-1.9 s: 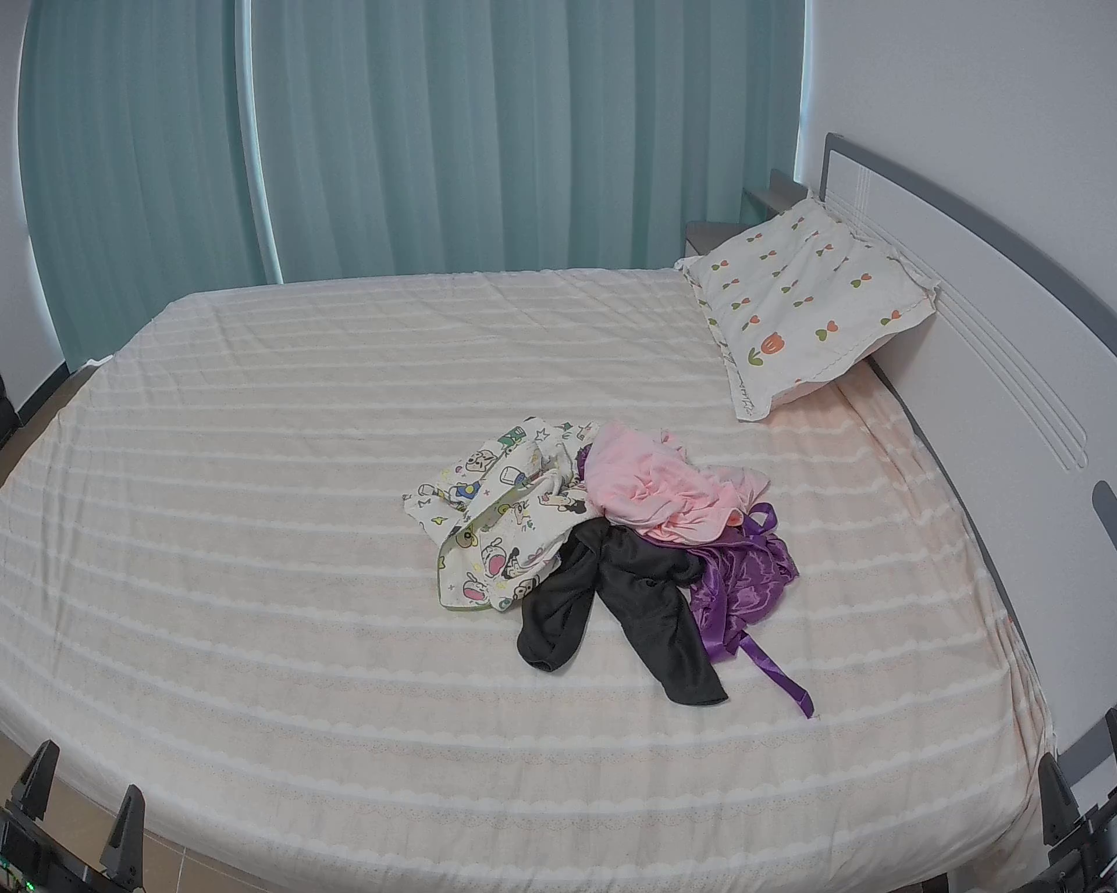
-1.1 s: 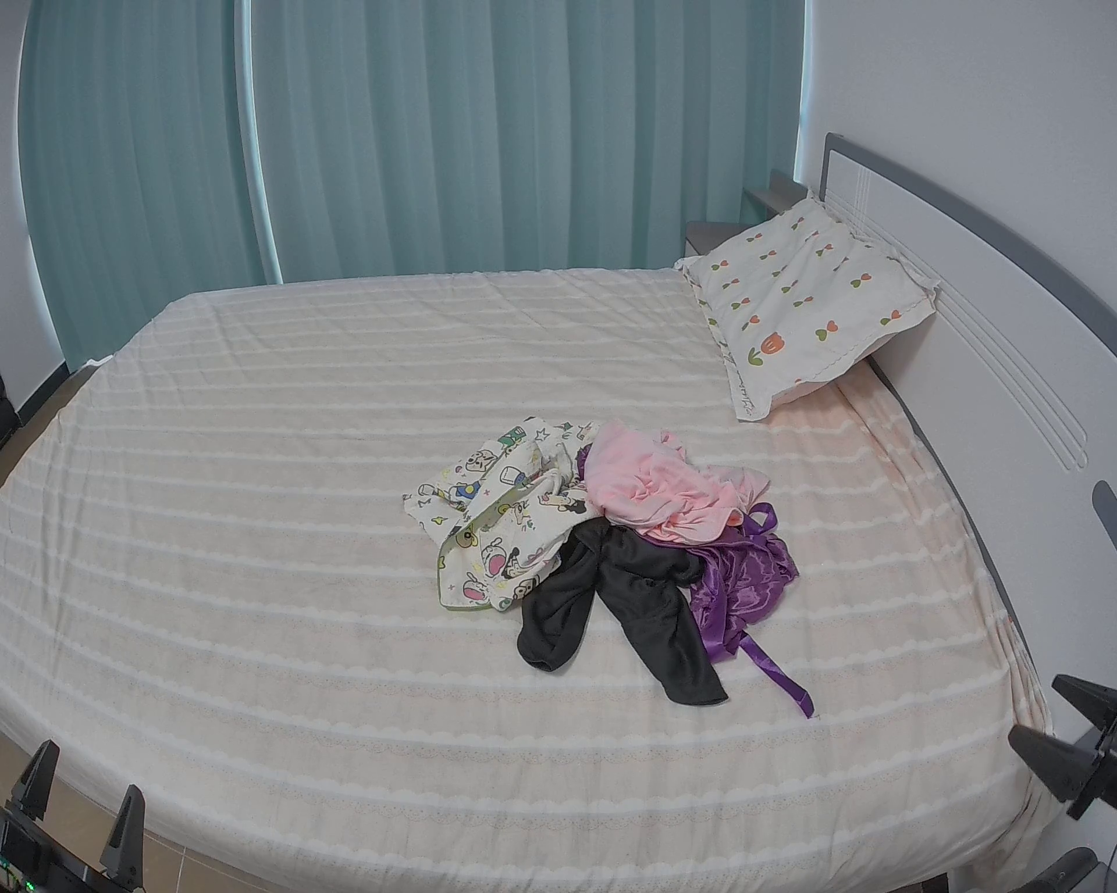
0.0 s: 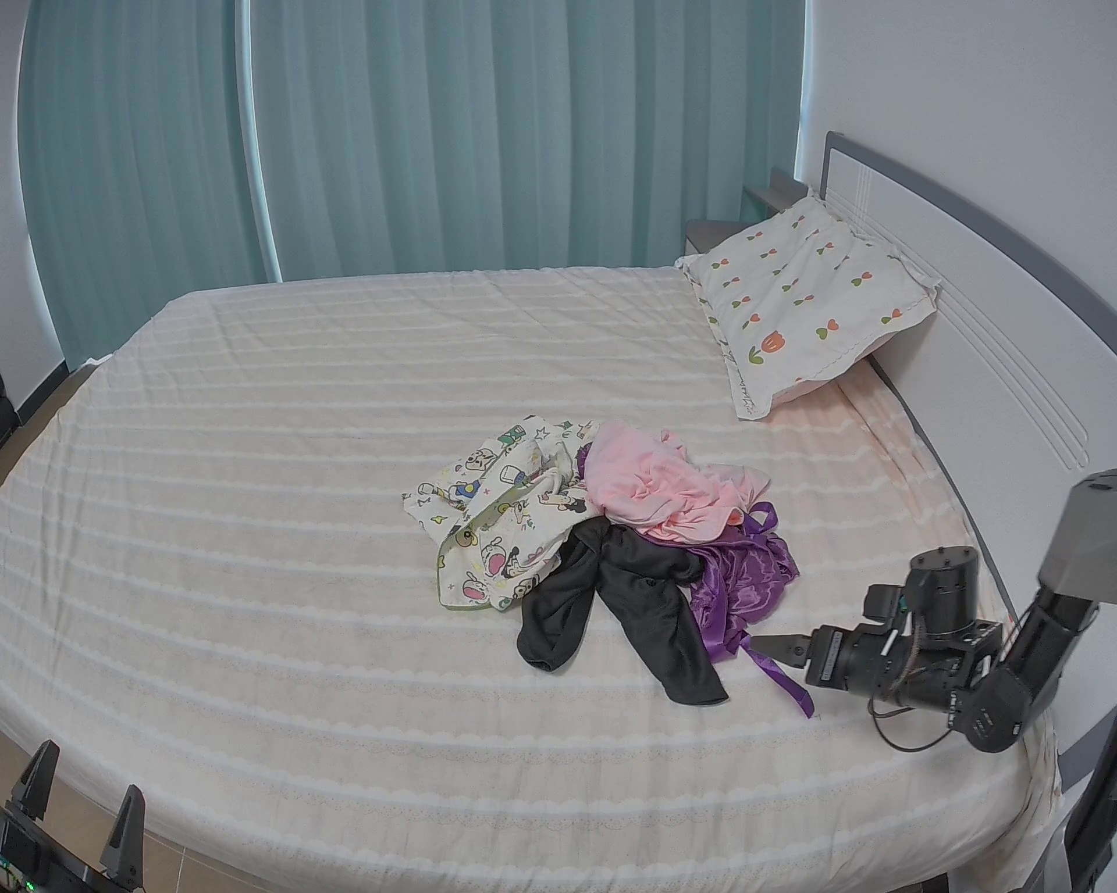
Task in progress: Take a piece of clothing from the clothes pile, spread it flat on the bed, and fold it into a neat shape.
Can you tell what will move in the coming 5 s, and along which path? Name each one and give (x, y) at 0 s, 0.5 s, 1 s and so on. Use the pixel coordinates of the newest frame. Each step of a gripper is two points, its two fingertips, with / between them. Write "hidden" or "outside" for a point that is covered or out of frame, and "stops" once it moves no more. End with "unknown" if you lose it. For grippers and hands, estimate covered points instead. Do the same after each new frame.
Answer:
black T-shirt: (623, 597) (623, 597) (624, 597) (628, 598) (648, 616) (665, 631) stops
robot's left gripper: (54, 744)/(133, 787) (54, 744)/(133, 787) (54, 744)/(133, 787) (54, 744)/(134, 787) (54, 744)/(134, 787) (54, 744)/(133, 787) (54, 744)/(134, 787) (26, 710)/(98, 757) (118, 677)/(194, 715) (271, 682)/(357, 697) (416, 656)/(503, 648)
robot's right gripper: (752, 639)/(811, 653) (688, 651)/(755, 660) (653, 673)/(722, 674) (679, 663)/(683, 664) (731, 698)/(734, 700) (771, 727)/(774, 729) (779, 708)/(781, 710) stops

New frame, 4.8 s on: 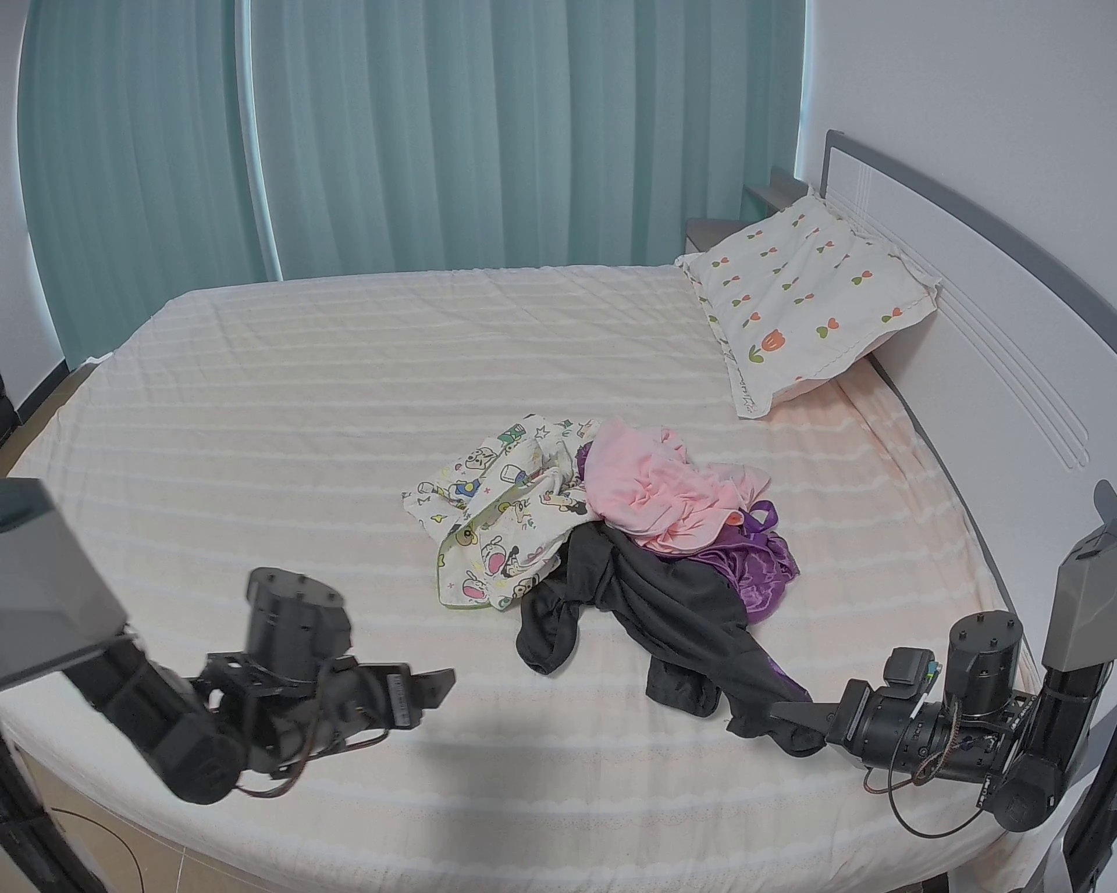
black T-shirt: (668, 633) (668, 633) (668, 633) (668, 633) (668, 633) (659, 627) (649, 595) (641, 626) (638, 660) stops
robot's left gripper: (354, 674)/(444, 674) (466, 646)/(548, 635) (494, 639)/(571, 627) (511, 634)/(587, 623) (545, 633)/(550, 632) (513, 631)/(518, 630) (458, 448)/(463, 444) (417, 459)/(422, 454) (461, 537)/(466, 533) (447, 588)/(452, 585) (448, 601)/(453, 598)
robot's right gripper: (776, 707)/(779, 709) (777, 702)/(779, 704) (774, 703)/(776, 705) (774, 703)/(776, 705) (774, 703)/(776, 705) (778, 691)/(780, 693) (866, 458)/(866, 462) (914, 502)/(913, 505) (837, 587)/(837, 590) (828, 622)/(828, 624) (821, 630)/(822, 632)

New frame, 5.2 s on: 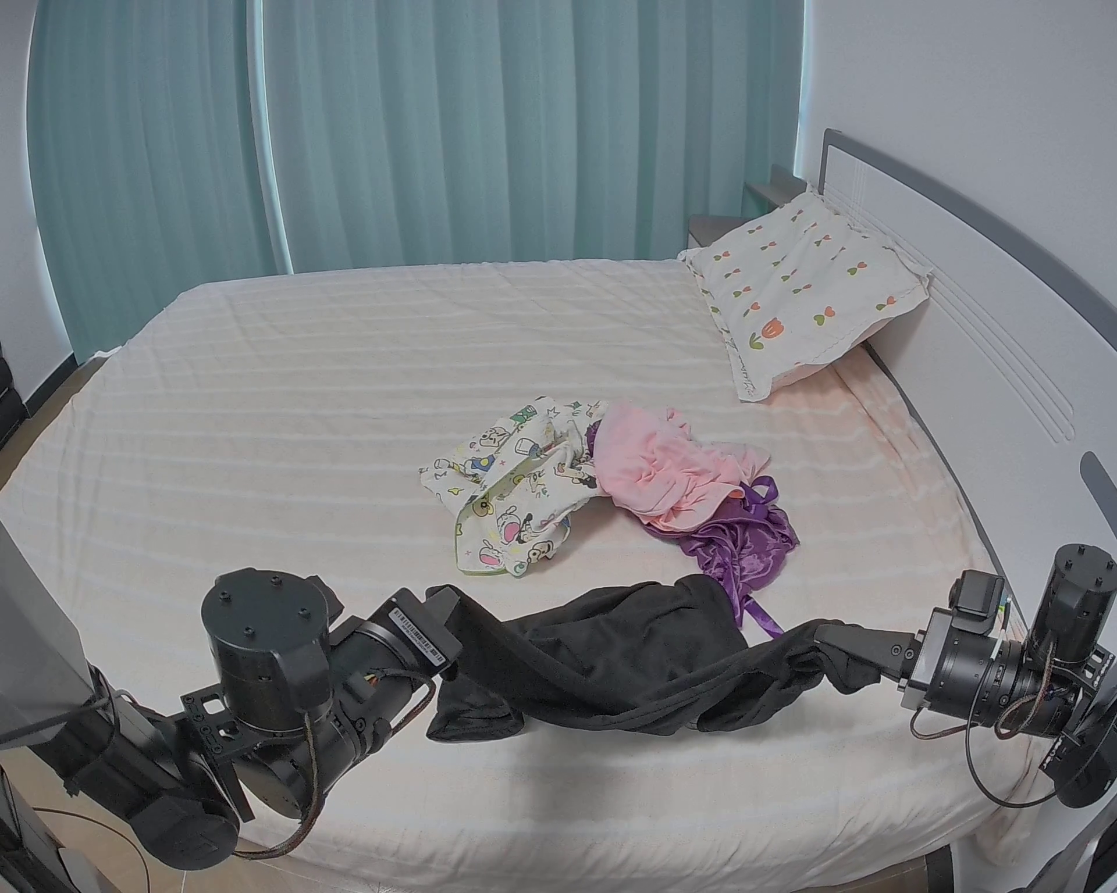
black T-shirt: (639, 661) (660, 651) (651, 645) (649, 659) (644, 670) (641, 676) (642, 680) (646, 677) (649, 661) (653, 648) (720, 513)
robot's left gripper: (445, 599)/(449, 596) (444, 597)/(448, 593) (443, 596)/(448, 592) (434, 580)/(438, 576) (433, 580)/(437, 575) (435, 583)/(440, 579) (437, 585)/(441, 581) (446, 592)/(450, 588) (458, 604)/(463, 600) (408, 525)/(412, 520) (330, 405)/(334, 399)
robot's right gripper: (820, 631)/(821, 633) (817, 602)/(818, 604) (806, 609)/(806, 611) (810, 604)/(811, 606) (809, 605)/(810, 607) (810, 607)/(810, 609) (809, 610)/(810, 612) (805, 623)/(806, 625) (819, 618)/(819, 619) (917, 474)/(915, 477) (1045, 90)/(1043, 97)

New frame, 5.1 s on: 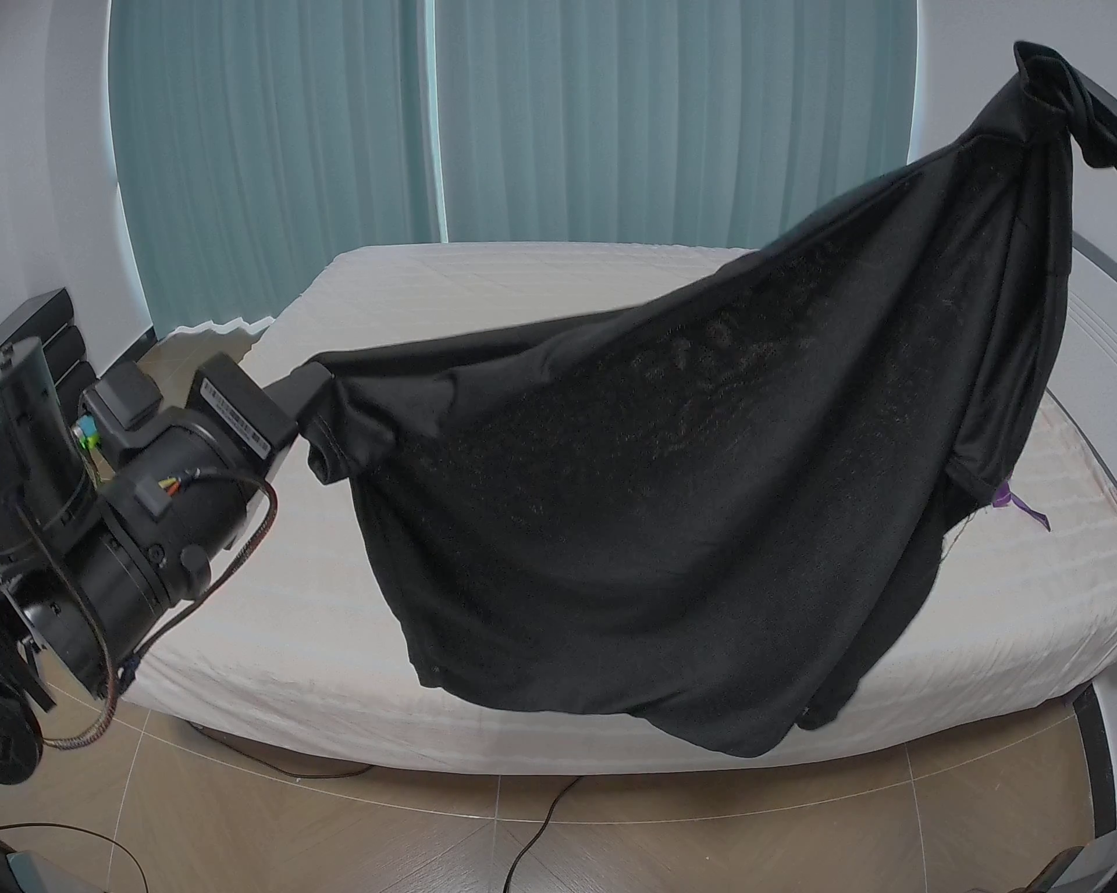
black T-shirt: (737, 480) (677, 555) (673, 578) (668, 601) (663, 630) (656, 663) (654, 670) stops
robot's left gripper: (317, 381)/(321, 374) (360, 410)/(364, 404) (388, 430)/(392, 425) (401, 445)/(405, 440) (431, 467)/(435, 463) (425, 527)/(476, 480) (401, 546)/(457, 494) (371, 637)/(429, 582) (376, 689)/(425, 627) (379, 693)/(427, 631) (380, 699)/(429, 638)
robot's right gripper: (1044, 56)/(1043, 64) (910, 220)/(911, 226) (875, 286)/(877, 291) (867, 297)/(869, 302) (840, 307)/(842, 312) (801, 353)/(831, 410) (805, 418)/(840, 474) (812, 556)/(862, 595) (794, 640)/(855, 652) (835, 647)/(838, 648) (888, 631)/(893, 633)

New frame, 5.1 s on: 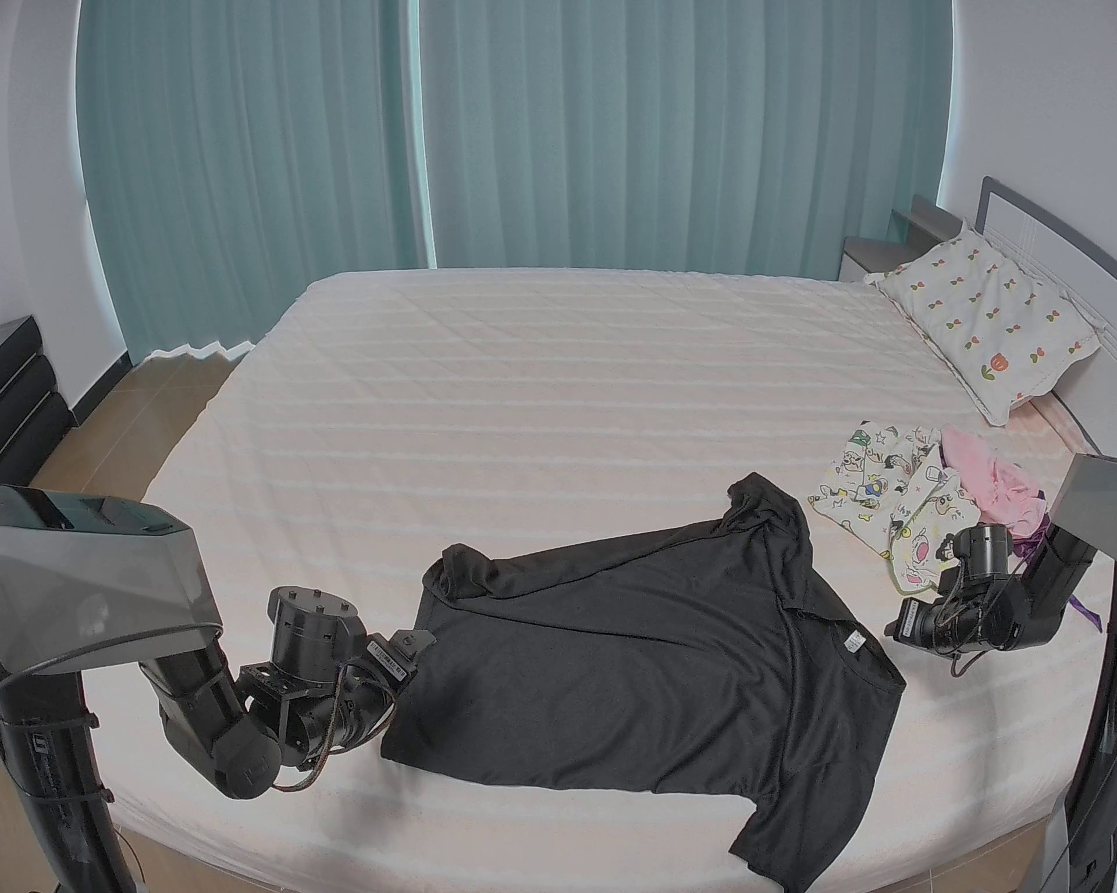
black T-shirt: (665, 668) (665, 668) (665, 668) (664, 667) (669, 662) (672, 660) (672, 659) (669, 647) (665, 631) (663, 617) (663, 616)
robot's left gripper: (380, 700)/(429, 639) (379, 703)/(428, 642) (380, 706)/(429, 646) (380, 707)/(429, 647) (379, 708)/(428, 649) (379, 711)/(428, 653) (378, 720)/(428, 663) (377, 738)/(433, 685) (381, 739)/(438, 688) (382, 692)/(447, 652) (409, 684)/(433, 669)
robot's right gripper: (888, 629)/(906, 636) (854, 597)/(902, 626) (768, 571)/(816, 615) (789, 580)/(804, 593) (841, 563)/(844, 567) (849, 535)/(882, 583) (875, 558)/(911, 606) (890, 628)/(925, 674) (884, 675)/(919, 715) (878, 685)/(914, 724) (874, 692)/(911, 729)

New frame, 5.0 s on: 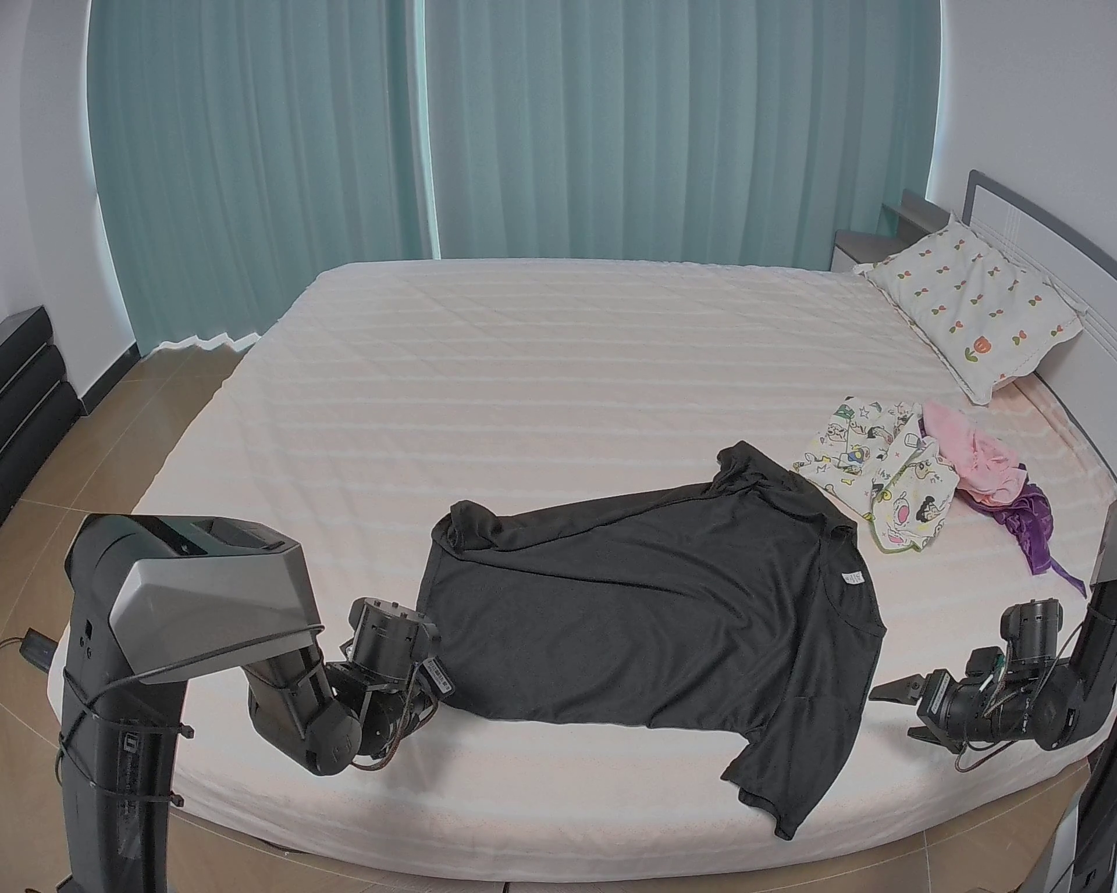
black T-shirt: (663, 616) (661, 617) (658, 617) (659, 622) (658, 629) (655, 640) (652, 651) (651, 670) (650, 693) (649, 715) (649, 729)
robot's left gripper: (409, 684)/(433, 669) (380, 695)/(384, 692) (378, 689)/(382, 687) (378, 690)/(382, 688) (371, 708)/(376, 706) (359, 775)/(364, 774) (329, 781)/(406, 770) (331, 738)/(410, 713) (350, 702)/(421, 660) (370, 696)/(436, 647) (401, 655)/(459, 604)
robot's right gripper: (874, 692)/(911, 729) (841, 726)/(887, 750) (799, 723)/(854, 740) (823, 751)/(829, 752) (878, 759)/(881, 759) (895, 767)/(898, 767) (874, 771)/(913, 767) (872, 707)/(923, 716) (859, 664)/(897, 691) stops

